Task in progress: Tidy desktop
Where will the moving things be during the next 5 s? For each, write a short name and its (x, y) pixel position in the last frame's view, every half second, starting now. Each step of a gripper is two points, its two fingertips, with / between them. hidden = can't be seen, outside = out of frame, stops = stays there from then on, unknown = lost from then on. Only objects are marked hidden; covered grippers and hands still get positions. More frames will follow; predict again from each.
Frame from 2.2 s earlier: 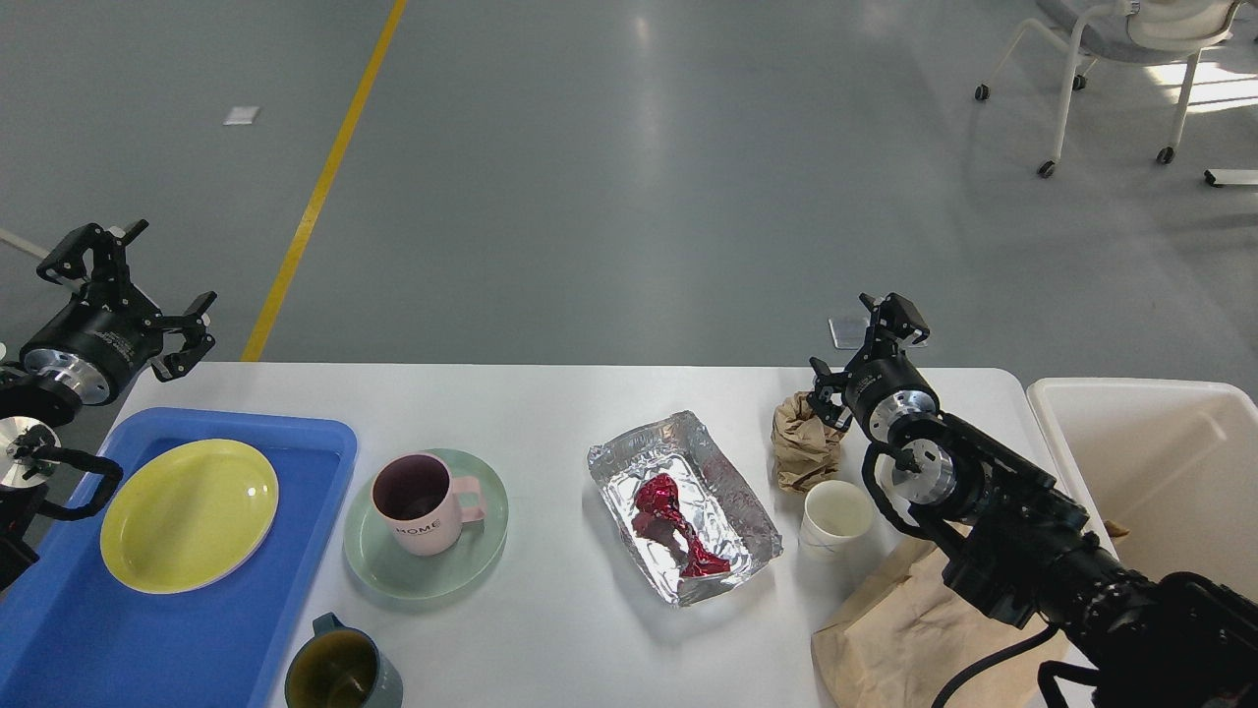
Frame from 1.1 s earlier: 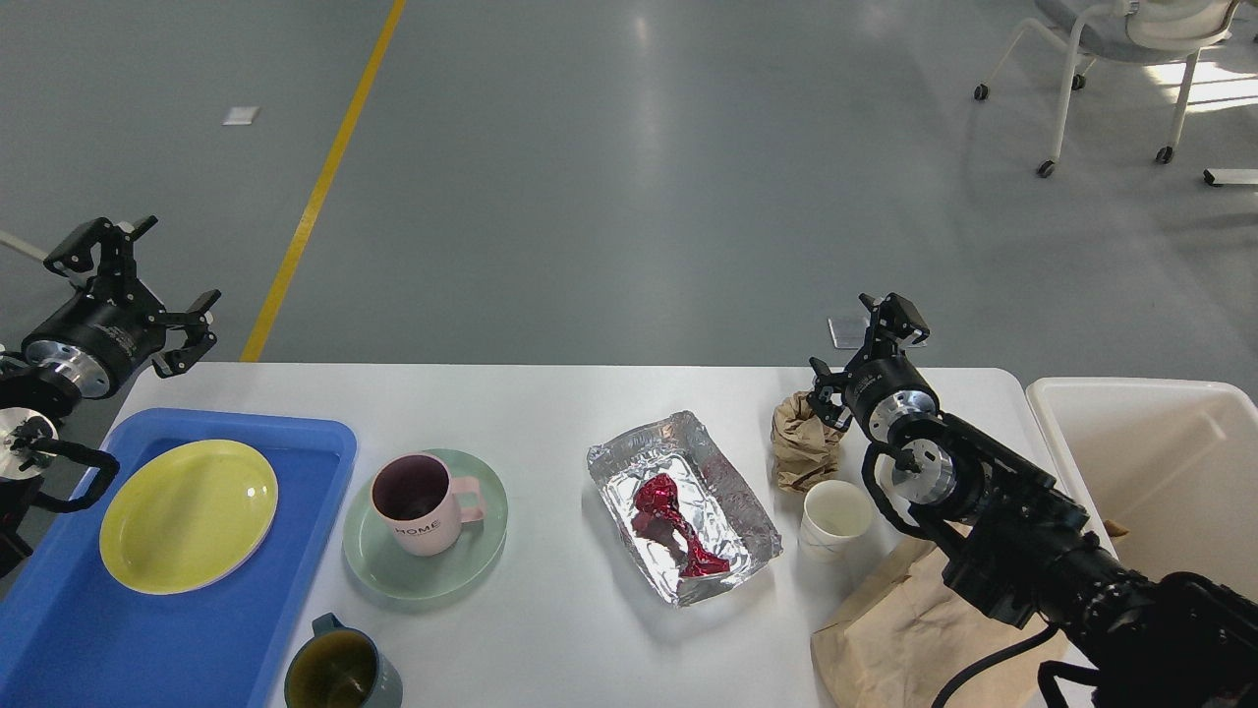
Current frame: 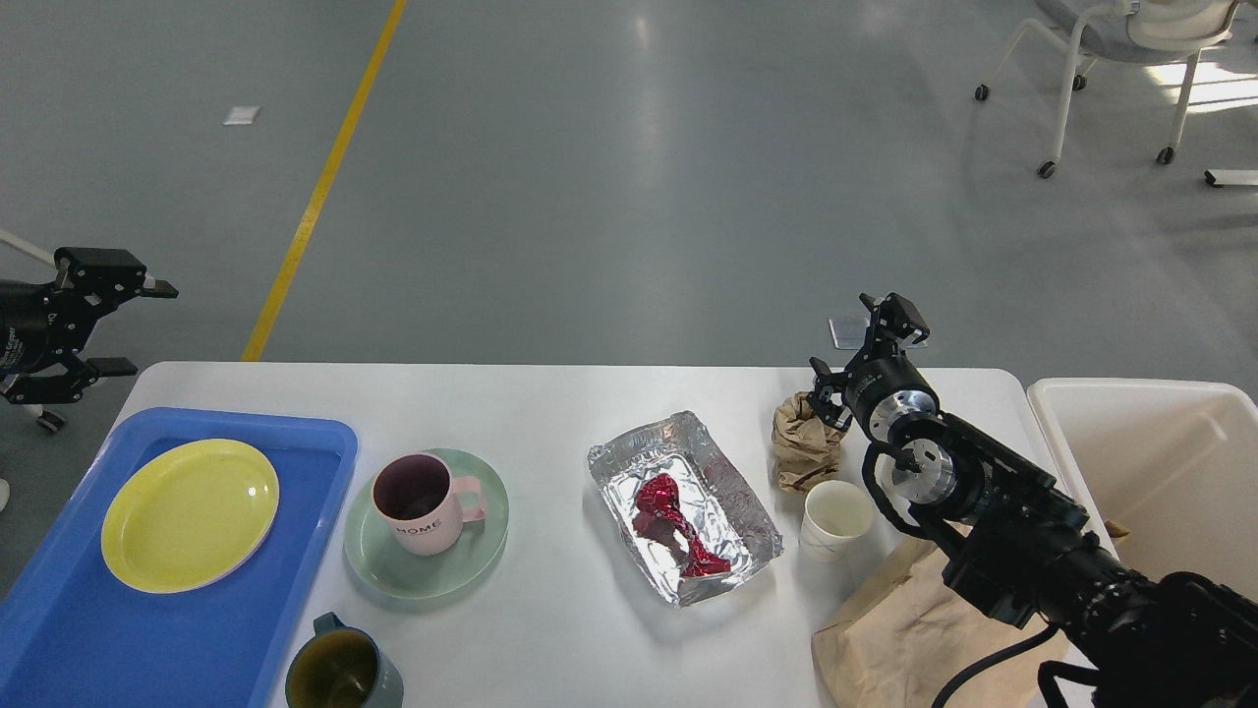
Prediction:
pink mug: (423, 503) (423, 503) (423, 503) (423, 503) (423, 503) (423, 503) (423, 503) (423, 503) (423, 503) (423, 515) (418, 531)
robot's left gripper: (168, 291)/(127, 360) (182, 354)/(100, 397) (194, 426)/(95, 443) (239, 409)/(140, 406) (367, 479)/(282, 472) (371, 500)/(290, 495) (388, 494)/(310, 489) (422, 474)/(352, 471) (420, 494)/(371, 492) (396, 507)/(391, 507) (374, 524)/(374, 524)

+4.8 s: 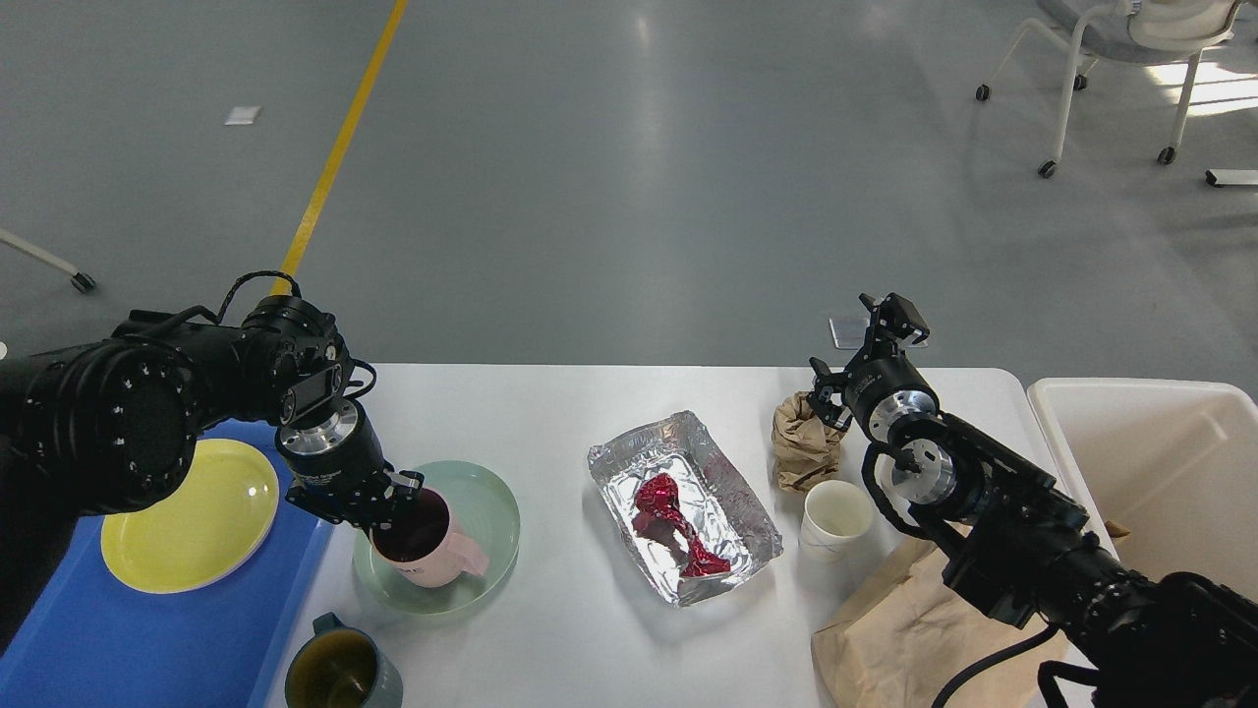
pink mug: (425, 539) (384, 483) (290, 402) (167, 471) (120, 552) (73, 632) (62, 662) (61, 675) stops
robot's left gripper: (379, 532)/(379, 532) (351, 477)/(351, 477) (230, 388)/(230, 388) (87, 492)/(87, 492) outside outside outside (13, 684)/outside outside (103, 470)/outside (321, 477)/(224, 471)

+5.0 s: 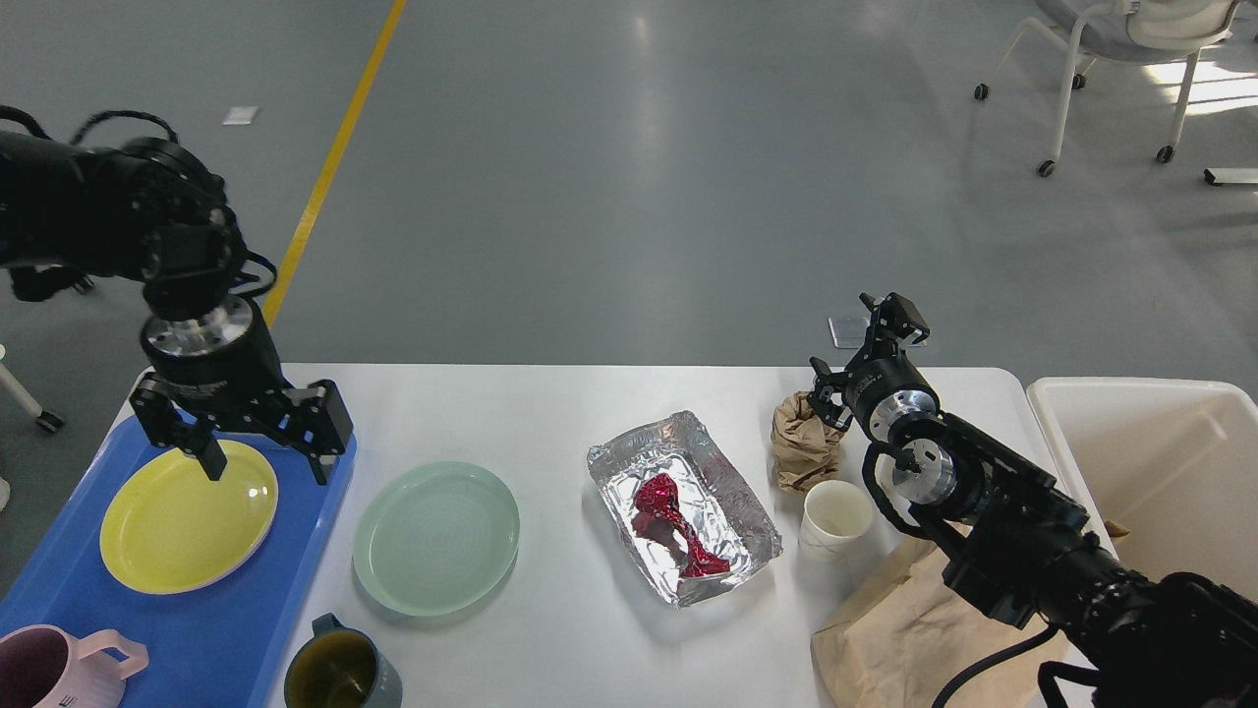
dark teal mug: (342, 671) (342, 671) (342, 671) (342, 671) (342, 671) (346, 674) (357, 682) (356, 514) (276, 489) (209, 593) (181, 653)
robot's left gripper: (317, 472)/(221, 467) (350, 606)/(255, 590) (337, 658)/(243, 647) (339, 679)/(248, 670) (335, 692)/(272, 688) (316, 703)/(290, 701) (314, 697)/(314, 697) (309, 531)/(309, 531) (220, 508)/(220, 508) (154, 626)/(154, 626) (123, 687)/(123, 687)

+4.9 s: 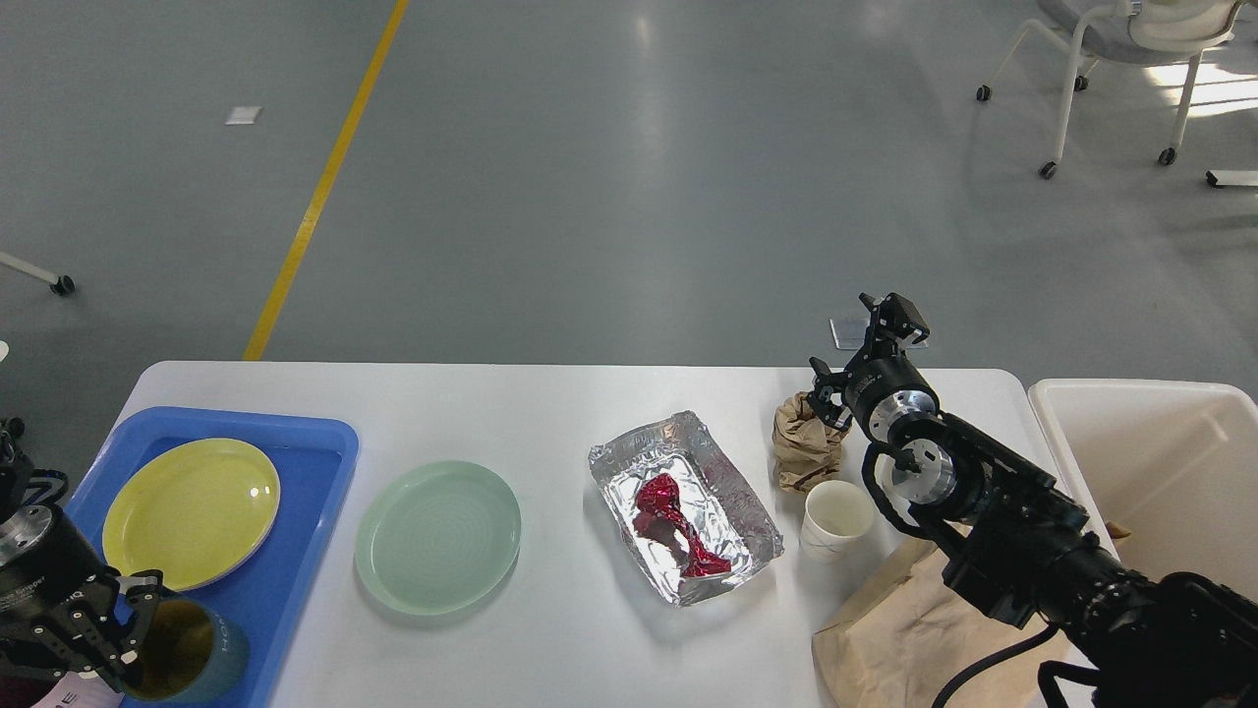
robot's left gripper: (125, 682)/(125, 682) (126, 699)/(109, 705) (138, 693)/outside (111, 590)/(5, 620) (66, 491)/outside (154, 453)/(45, 479) (169, 450)/(62, 476) (173, 452)/(67, 478) (173, 465)/(66, 493) (184, 469)/(80, 501) (170, 467)/(65, 501)

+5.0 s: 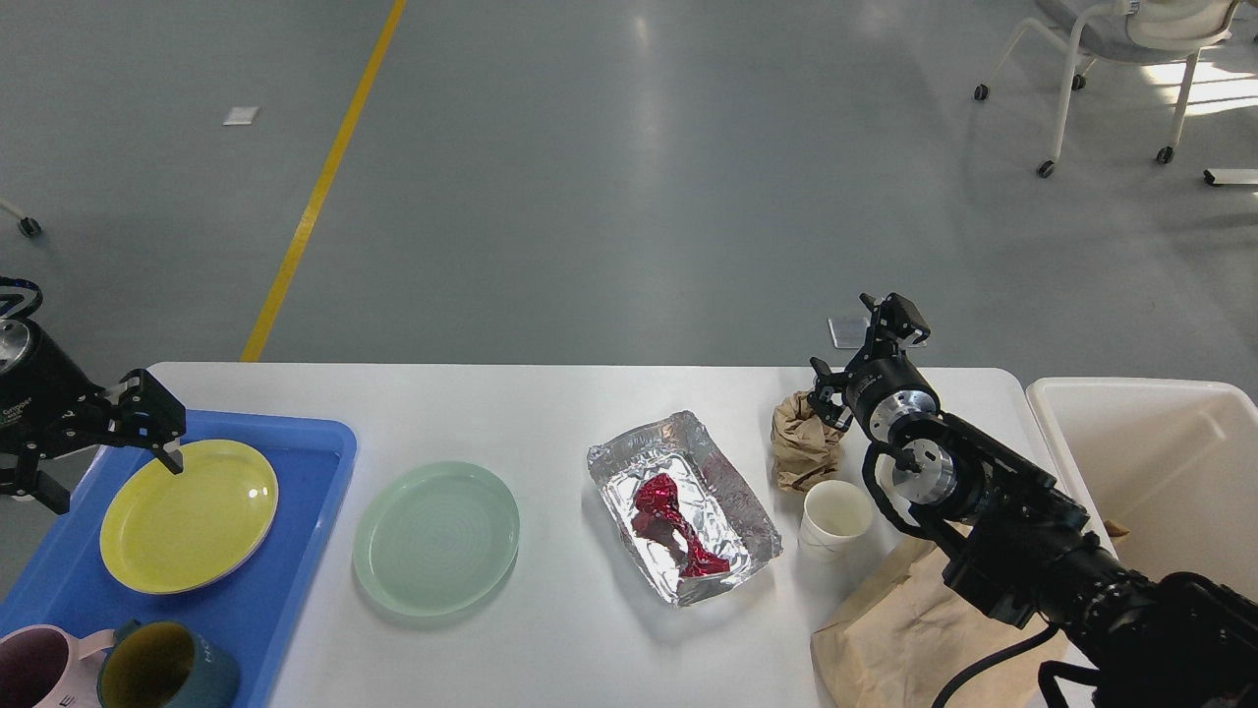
robot's left gripper: (170, 466)/(66, 500) (226, 461)/(129, 494) (354, 471)/(269, 498) (417, 516)/(340, 529) (421, 563)/(345, 581) (393, 576)/(315, 596) (400, 556)/(326, 575) (411, 556)/(341, 576) (413, 559)/(347, 578) (387, 578)/(330, 593) (371, 592)/(345, 599)

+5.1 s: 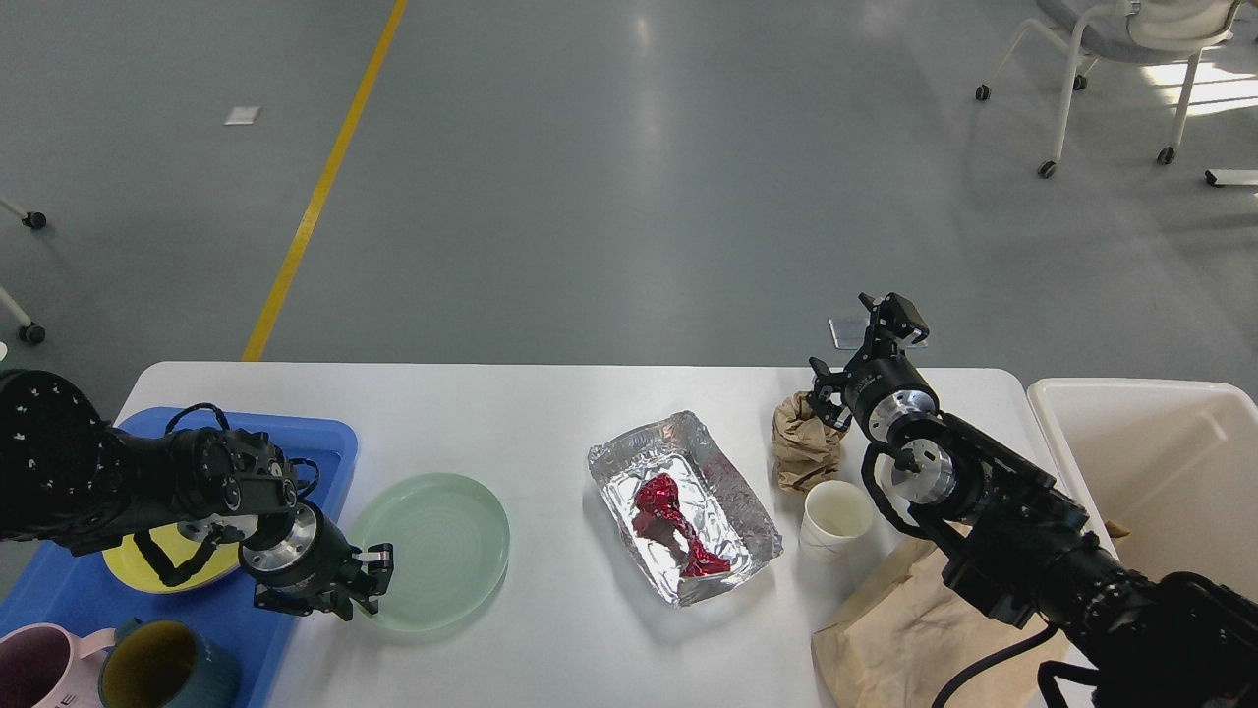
pale green plate: (427, 553) (452, 609) (433, 507) (325, 417) (175, 459) (147, 505) (149, 496) (174, 486) (185, 488) (185, 493) (190, 501)
robot's left gripper: (367, 599)/(345, 605) (364, 623)/(364, 623) (339, 517)/(339, 517) (221, 437)/(221, 437) (70, 498)/(70, 498) (41, 554)/(41, 554) (49, 541)/(49, 542) (96, 519)/(64, 540) (116, 505)/(41, 555) (123, 511)/(40, 566) (127, 521)/(44, 577)

